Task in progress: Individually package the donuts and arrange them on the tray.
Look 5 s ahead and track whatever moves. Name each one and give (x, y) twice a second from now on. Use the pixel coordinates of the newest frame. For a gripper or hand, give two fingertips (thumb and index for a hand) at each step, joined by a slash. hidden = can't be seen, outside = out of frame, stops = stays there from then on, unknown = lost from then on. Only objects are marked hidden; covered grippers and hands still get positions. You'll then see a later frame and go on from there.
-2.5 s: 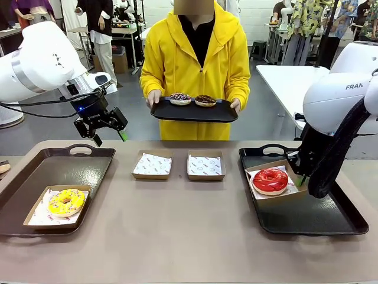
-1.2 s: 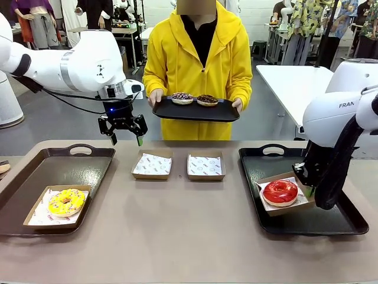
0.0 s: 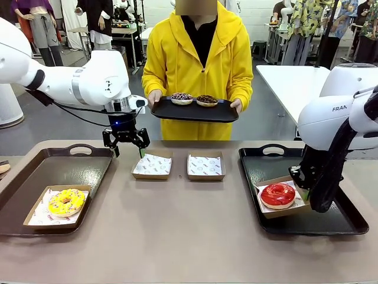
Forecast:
paper-lined cardboard box: (152, 165) (152, 165) (152, 165) (152, 165) (152, 165) (152, 165) (152, 164) (150, 158) (147, 143) (147, 127) (148, 111)
hand on the left: (157, 101)/(154, 109) (157, 102)/(154, 109) (157, 102)/(154, 109) (157, 103)/(154, 110) (157, 103)/(154, 110) (157, 103)/(154, 110) (158, 102)/(154, 109) (158, 101)/(154, 108) (159, 101)/(157, 107) (169, 101)/(174, 104) (178, 101)/(192, 101)
robot's left gripper: (142, 157)/(119, 156) (144, 161)/(120, 160) (144, 164)/(120, 163) (144, 165)/(121, 164) (141, 166)/(125, 165) (140, 165)/(129, 165) (136, 167)/(136, 167) (135, 166)/(135, 166) (127, 138)/(127, 138) (127, 111)/(127, 111) (130, 109)/(130, 109)
robot's right gripper: (307, 199)/(306, 199) (307, 201)/(306, 201) (307, 202)/(307, 202) (306, 201)/(306, 201) (322, 198)/(290, 195) (320, 197)/(290, 195) (320, 196)/(288, 194) (320, 196)/(288, 194) (338, 186)/(307, 174) outside/(377, 150) outside

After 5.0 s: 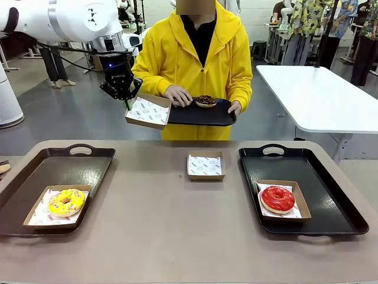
paper-lined cardboard box: (148, 111) (148, 111) (148, 112) (149, 112) (149, 113) (149, 113) (135, 113) (96, 120) (77, 132) stops
chocolate donut with colorful sprinkles: (180, 99) (173, 88) (159, 98) (152, 112) (151, 116) (151, 116) (138, 115) (100, 122) (82, 134) (80, 136) (80, 136)
chocolate donut with golden crumbs: (206, 101) (205, 100) (205, 100) (205, 100) (203, 101) (198, 103) (196, 105) (197, 105) (203, 103) (205, 102) (206, 102)
small black serving tray: (194, 111) (193, 109) (193, 109) (193, 110) (191, 110) (187, 112) (185, 115) (186, 114) (191, 112) stops
hand on the left: (178, 101)/(192, 101) (171, 89)/(187, 89) (159, 96)/(173, 97) (155, 94)/(168, 95) (154, 90)/(160, 93) (148, 103)/(145, 110) (145, 106)/(142, 112) (146, 108)/(143, 114) (152, 106)/(149, 113) (154, 105)/(151, 111) (155, 105)/(152, 111)
hand on the right: (229, 112)/(234, 117) (227, 110)/(233, 116) (228, 110)/(233, 115) (228, 110)/(233, 115) (227, 111)/(232, 116) (223, 112)/(228, 117) (221, 115)/(226, 120) (222, 114)/(228, 119) (227, 113)/(232, 117) stops
robot's left gripper: (130, 109)/(130, 109) (130, 109)/(130, 109) (130, 109)/(130, 109) (130, 109)/(130, 109) (130, 109)/(130, 109) (130, 109)/(130, 109) (120, 108)/(120, 108) (74, 114)/(74, 114) (55, 128)/(55, 128) stops
robot's right gripper: outside outside outside outside outside outside outside (324, 118)/(309, 94) (285, 132)/(266, 117) (281, 133)/(262, 118) (282, 133)/(262, 119)

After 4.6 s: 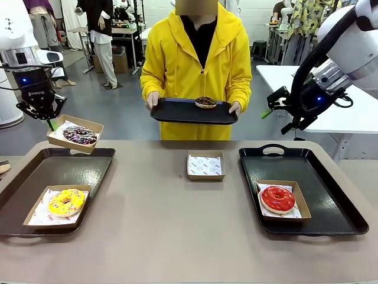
paper-lined cardboard box: (76, 134) (76, 134) (74, 137) (74, 149) (75, 153) (76, 153) (76, 153) (78, 155) (81, 158) (83, 161) (84, 161)
chocolate donut with colorful sprinkles: (80, 136) (80, 136) (78, 139) (78, 152) (79, 157) (79, 157) (79, 157) (82, 159) (84, 162) (86, 164) (87, 164)
robot's left gripper: (54, 130)/(54, 130) (54, 130)/(54, 130) (52, 131)/(52, 131) (55, 146)/(55, 146) (56, 149)/(56, 149) (56, 149)/(56, 149) (56, 149)/(56, 149) (57, 150)/(56, 150) (62, 154)/(62, 154) (63, 157)/(63, 157) (65, 157)/(65, 157)
robot's right gripper: (282, 133)/(262, 118) (282, 134)/(262, 120) (268, 130)/(245, 123) (252, 132)/(228, 129) (238, 142)/(215, 140) (236, 147)/(213, 147) (235, 146)/(212, 146) (235, 147)/(212, 147) (232, 153)/(209, 153) (235, 159)/(212, 158) (236, 163)/(213, 161)

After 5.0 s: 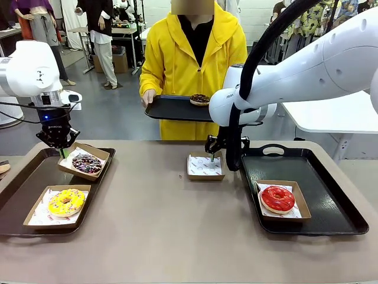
paper-lined cardboard box: (206, 166) (206, 166) (206, 166) (206, 166) (207, 166) (208, 160) (208, 145) (208, 131) (206, 119) stops
hand on the left: (150, 102)/(146, 109) (151, 101)/(147, 107) (150, 101)/(147, 107) (150, 101)/(147, 107) (150, 101)/(146, 107) (150, 101)/(146, 108) (150, 102)/(147, 109) (150, 103)/(147, 110) (155, 98)/(158, 98) (191, 100)/(201, 98) (198, 102)/(210, 101)
robot's left gripper: (65, 157)/(65, 157) (67, 157)/(66, 157) (70, 155)/(70, 155) (79, 155)/(61, 155) (83, 153)/(59, 153) (83, 153)/(58, 153) (84, 153)/(58, 154) (59, 137)/(42, 151) (31, 133)/(28, 157) (19, 134)/(20, 161) (17, 131)/(16, 159)
robot's right gripper: (236, 163)/(213, 161) (236, 163)/(213, 161) (236, 164)/(213, 162) (228, 167)/(221, 166) (224, 167)/(223, 167) (224, 167)/(223, 167) (223, 166)/(223, 166) (224, 140)/(224, 140) (225, 116)/(224, 116) (222, 117)/(221, 117) (222, 118)/(222, 118)

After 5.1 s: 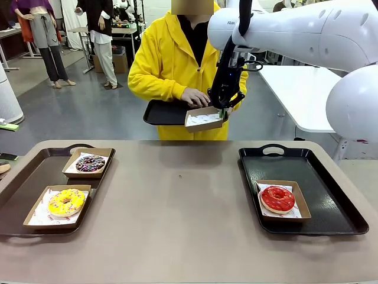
paper-lined cardboard box: (204, 119) (204, 120) (204, 120) (204, 121) (204, 121) (219, 115) (272, 121) (291, 133) (291, 138) (290, 138) (290, 145)
chocolate donut with golden crumbs: (198, 102) (194, 92) (200, 118) (201, 120) (201, 120) (214, 115) (267, 123) (285, 135) (285, 139) (285, 139) (284, 146)
small black serving tray: (186, 112) (187, 112) (188, 112) (187, 113) (181, 114) (175, 117) (176, 116) (186, 115) (204, 111) (229, 105) (251, 99)
hand on the left: (198, 102)/(210, 102) (194, 91)/(206, 90) (203, 115)/(215, 119) (168, 101)/(178, 99) (144, 108)/(140, 114) (136, 111)/(133, 116) (137, 111)/(134, 116) (146, 110)/(143, 116) (166, 111)/(166, 117) (197, 109)/(199, 115) (224, 101)/(227, 108)
hand on the right: (224, 111)/(228, 117) (224, 111)/(229, 117) (226, 111)/(230, 117) (225, 111)/(229, 117) (219, 112)/(224, 118) (213, 114)/(219, 120) (214, 114)/(219, 119) (223, 109)/(228, 115) (232, 100)/(238, 107) (242, 91)/(250, 96) (255, 85)/(266, 90)
robot's right gripper: (222, 118)/(222, 118) (222, 118)/(222, 118) (222, 118)/(222, 118) (222, 118)/(222, 118) (222, 118)/(222, 118) (236, 112)/(236, 112) (292, 116)/(292, 115) (313, 133)/(313, 133) (308, 140)/(307, 140) (309, 137)/(309, 137) (307, 145)/(307, 145)

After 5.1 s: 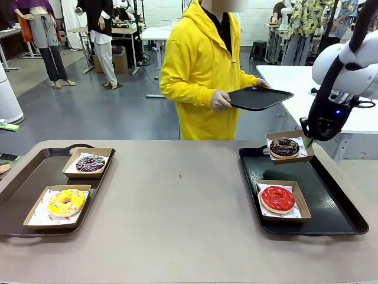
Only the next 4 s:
paper-lined cardboard box: (289, 147) (287, 159) (286, 163) stops
chocolate donut with golden crumbs: (284, 148) (282, 160) (281, 164) stops
small black serving tray: (256, 98) (276, 92) (291, 92) (304, 97) (314, 102) (320, 105) stops
hand on the left: (230, 100)/(232, 107) (266, 93)/(272, 102) (300, 98)/(300, 104) (314, 105)/(317, 112) (325, 111)/(329, 118) (331, 114)/(336, 121) stops
hand on the right: (258, 83)/(269, 89) (260, 79)/(270, 82) (267, 79)/(276, 81) (281, 83)/(288, 84) (291, 89)/(299, 89) (295, 93)/(304, 92) (300, 95)/(305, 93) stops
robot's right gripper: (307, 147)/(307, 147) (305, 158)/(304, 158) (307, 165)/(298, 163) (308, 163)/(296, 160) (316, 162)/(292, 156) (326, 152)/(302, 143) (370, 137)/(358, 115) outside outside

